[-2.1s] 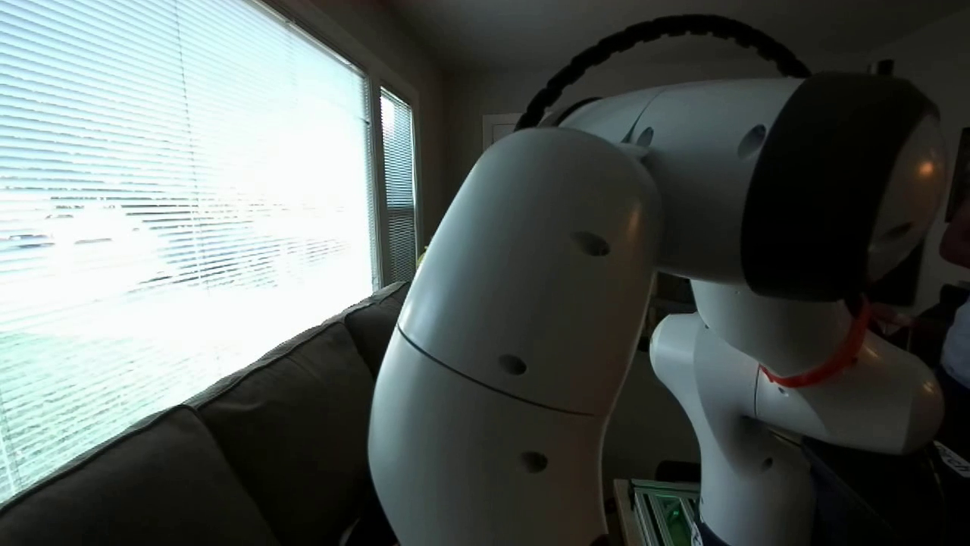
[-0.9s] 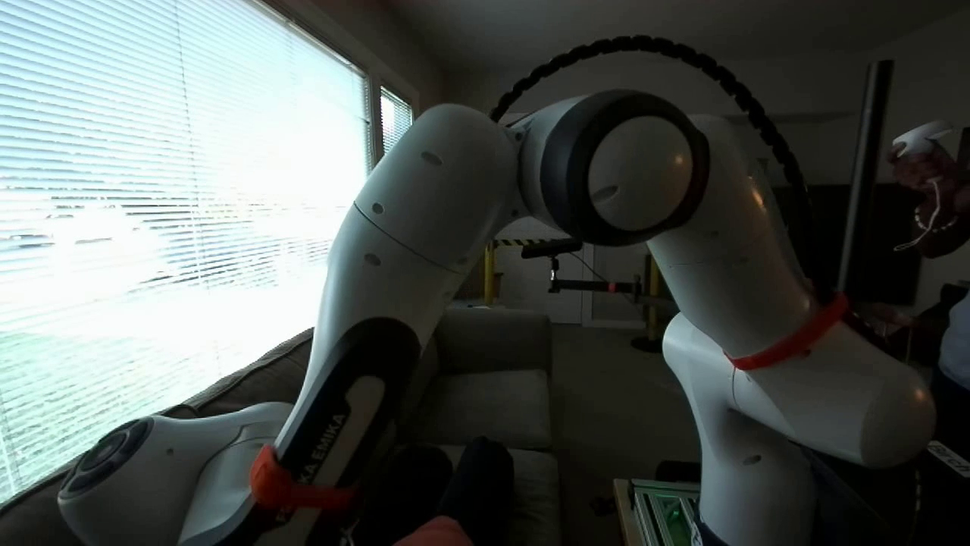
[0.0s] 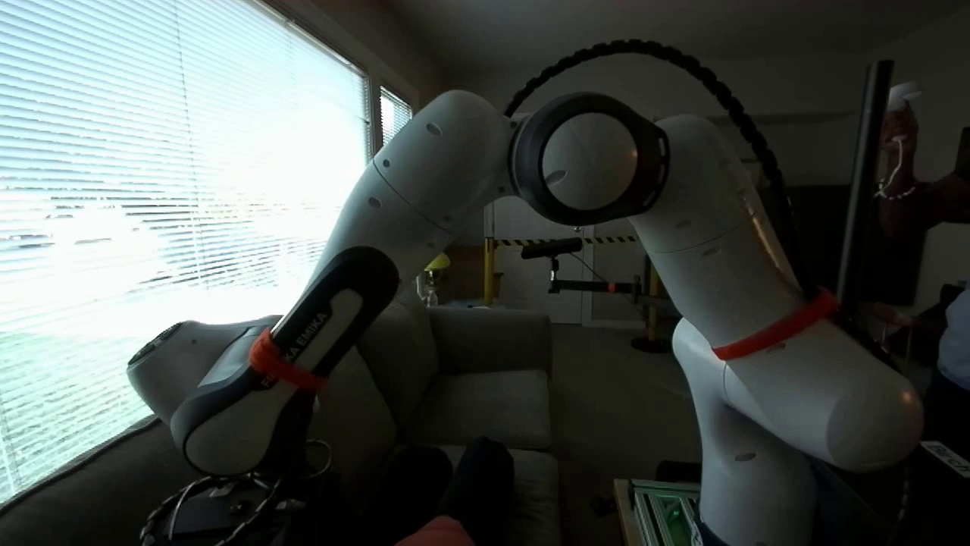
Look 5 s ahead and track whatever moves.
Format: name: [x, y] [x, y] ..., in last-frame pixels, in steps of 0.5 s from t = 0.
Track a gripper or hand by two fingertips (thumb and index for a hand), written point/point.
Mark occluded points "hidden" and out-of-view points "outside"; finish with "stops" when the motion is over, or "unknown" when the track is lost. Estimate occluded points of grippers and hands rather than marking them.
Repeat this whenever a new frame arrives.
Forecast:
navy blue pillow: hidden [291, 537] [308, 535] [324, 534] hidden hidden hidden hidden hidden hidden hidden
white VR controller: [900, 103] [898, 78] [900, 101] [906, 142] [915, 171] [912, 188] [906, 199] [900, 196] [893, 182] [877, 156] [888, 136]
human hand on the right: [900, 108]/[884, 114] [900, 86]/[885, 91] [902, 110]/[885, 114] [904, 150]/[885, 155] [907, 178]/[884, 182] [905, 191]/[882, 194] [900, 202]/[878, 202] [897, 202]/[877, 204] [897, 190]/[878, 196] [892, 155]/[876, 161] [899, 136]/[881, 145]
gripper: [336, 520]/[330, 521] [318, 461]/[313, 462] [298, 420]/[289, 421] [314, 472]/[267, 489] [353, 497]/[299, 533] [353, 501]/[301, 539] [365, 506]/[313, 527] [370, 519]/[348, 525] outside outside outside

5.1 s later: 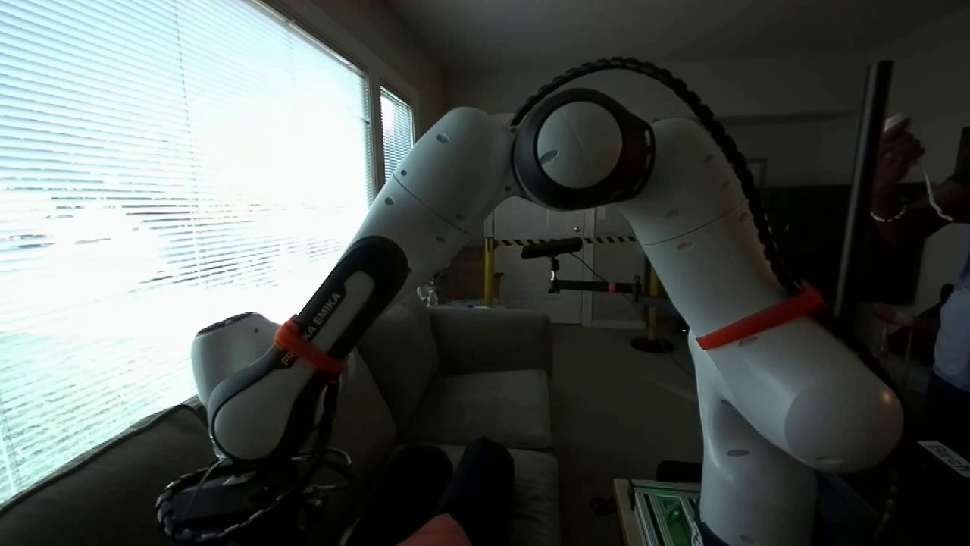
navy blue pillow: hidden hidden [252, 543] [257, 536] [266, 521] [286, 495] [318, 469] [344, 448] [366, 436] [387, 431] [425, 420]
white VR controller: [890, 133] [877, 118] [875, 96] [876, 62] [886, 36] [892, 25] [896, 26] [894, 37] [891, 62] [910, 73] [912, 71]
human hand on the right: [900, 133]/[882, 143] [893, 115]/[877, 124] [894, 96]/[873, 103] [892, 65]/[863, 75] [896, 40]/[870, 50] [901, 32]/[876, 43] [904, 34]/[879, 43] [904, 46]/[879, 54] [902, 71]/[882, 78] [916, 80]/[894, 90] [918, 80]/[900, 88]
gripper: outside outside outside [262, 493]/[256, 494] [264, 433]/[258, 434] [288, 368]/[283, 369] [320, 336]/[315, 338] [343, 299]/[339, 301] [379, 294]/[375, 296] [416, 295]/[412, 297] [444, 276]/[440, 277]

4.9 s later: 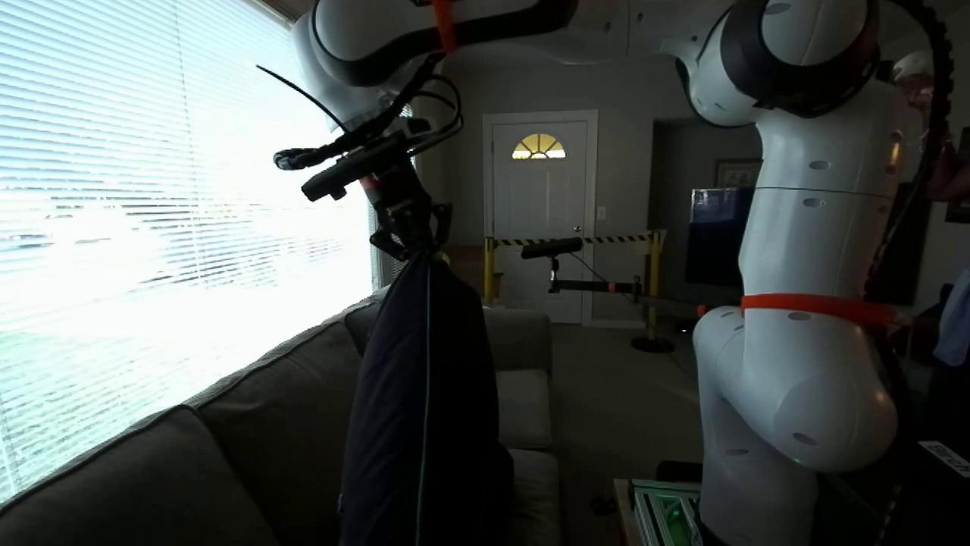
navy blue pillow: [421, 420] [444, 431] [449, 477] [430, 500] [416, 513] [420, 516] [423, 518] [423, 519] [414, 518] [402, 516] [391, 513]
white VR controller: [912, 71] hidden hidden [861, 146] [884, 172] [889, 192] [895, 212] [902, 204] [907, 173] [910, 153] [912, 133]
human hand on the right: [918, 80]/[900, 88] outside outside [866, 156]/[848, 162] [889, 184]/[874, 190] [890, 203]/[872, 209] [892, 221]/[871, 228] [898, 213]/[874, 219] [904, 179]/[879, 184] [907, 159]/[882, 164] [909, 139]/[886, 144]
human hand on the left: [894, 312]/[887, 323] [895, 315]/[887, 326] [883, 310]/[874, 323] [872, 306]/[862, 317] stops
gripper: [441, 278]/[436, 280] [474, 297]/[470, 299] [479, 364]/[476, 366] [433, 412]/[430, 414] [404, 468]/[400, 470] [411, 511]/[407, 513] [397, 522]/[392, 523] [406, 516]/[388, 516] [399, 503]/[361, 494] [388, 485]/[346, 468] [372, 464]/[331, 443]

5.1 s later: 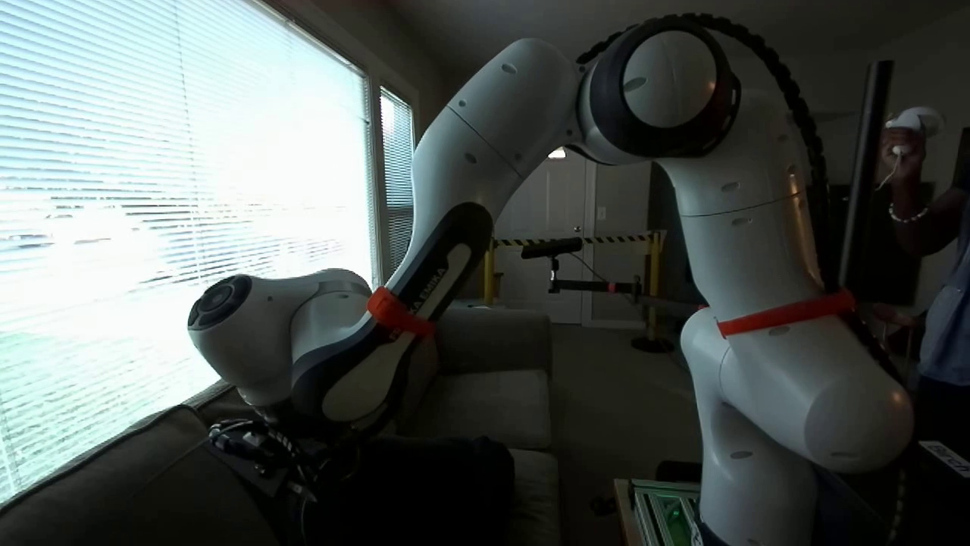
navy blue pillow: [388, 513] [383, 513] [383, 510] [386, 503] [362, 508] [321, 525] stops
white VR controller: [912, 127] [907, 125] [893, 133] [881, 134] [882, 129] [879, 156] [877, 195] [901, 201] [935, 210] [948, 224] [951, 246]
human hand on the right: [909, 133]/[887, 138] [906, 130]/[883, 136] [896, 137]/[879, 144] [889, 138]/[876, 148] [889, 136]/[876, 146] [885, 165]/[874, 174] [882, 206]/[869, 213] [901, 213]/[883, 222] [928, 221]/[901, 234] [933, 232]/[898, 244] [937, 248]/[906, 256]
gripper: [364, 459]/[324, 436] [343, 453]/[305, 425] [337, 446]/[303, 416] [363, 448]/[338, 418] [356, 410]/[333, 379] [364, 405]/[340, 374] [402, 493]/[365, 467] [418, 544]/[364, 532] outside outside outside

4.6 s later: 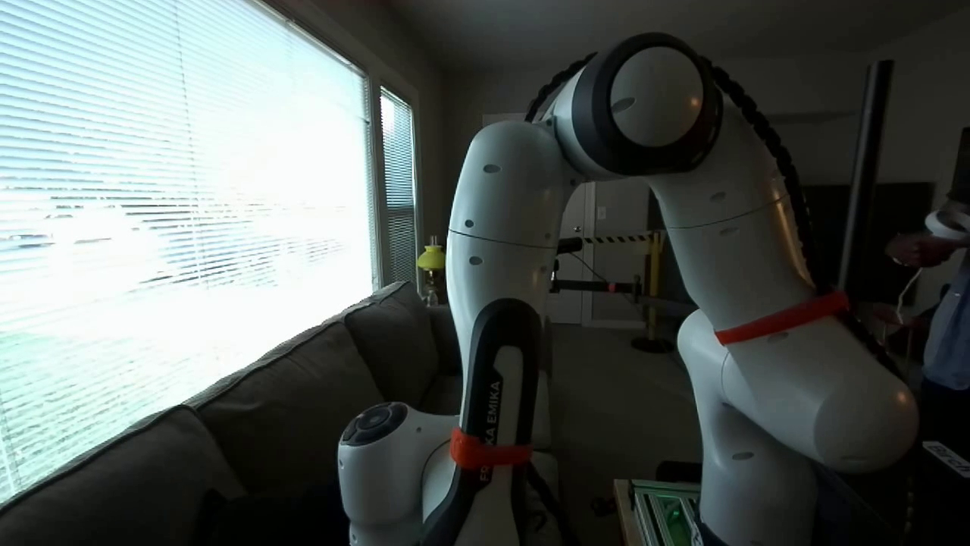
white VR controller: [949, 228] [952, 250] [955, 270] hidden hidden hidden [935, 215] [940, 211] [949, 200] [955, 191] [956, 191]
human hand on the right: [932, 235]/[896, 246] [938, 251]/[909, 259] [938, 272]/[910, 273] [938, 279]/[911, 279] outside outside [935, 224]/[911, 232] [942, 223]/[919, 230] [951, 218]/[929, 226] [955, 211]/[936, 220] [956, 210]/[936, 218]
human hand on the left: [868, 305]/[858, 315] [871, 305]/[862, 315] [880, 308]/[872, 318] [885, 311]/[878, 322] outside outside [885, 309]/[878, 320] [878, 307]/[869, 318] stops

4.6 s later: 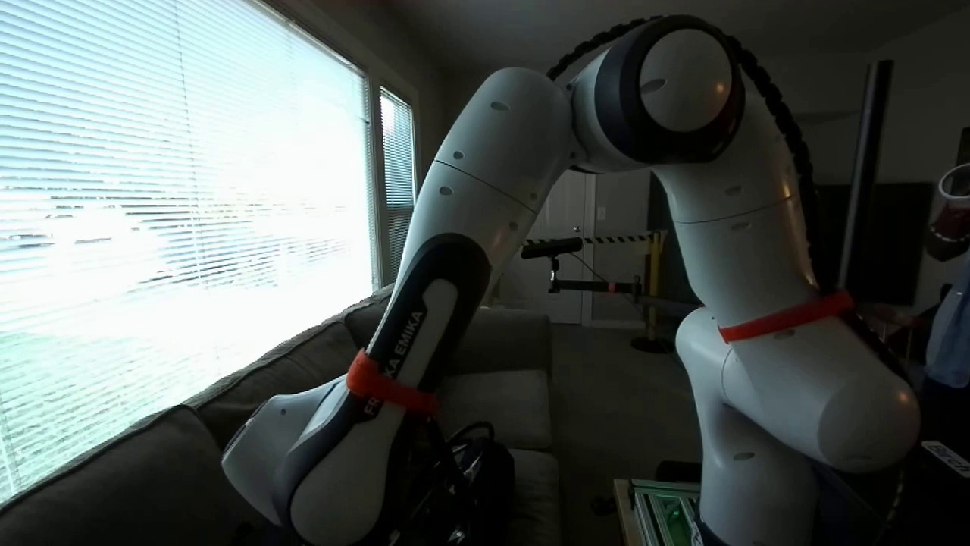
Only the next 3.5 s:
navy blue pillow: [327, 528] hidden hidden hidden hidden [358, 525] stops
white VR controller: [956, 190] [956, 192] [955, 194] [939, 182] [921, 168] [909, 154] [919, 145] [929, 136]
human hand on the right: [956, 209]/[937, 218] [956, 210]/[935, 218] [955, 211]/[934, 218] [941, 195]/[919, 202] [924, 176]/[903, 183] [913, 159]/[892, 167] [925, 150]/[902, 159] [935, 141]/[911, 152]
gripper: outside outside outside outside [453, 503]/outside [405, 508]/outside [374, 514]/outside [353, 523]/outside

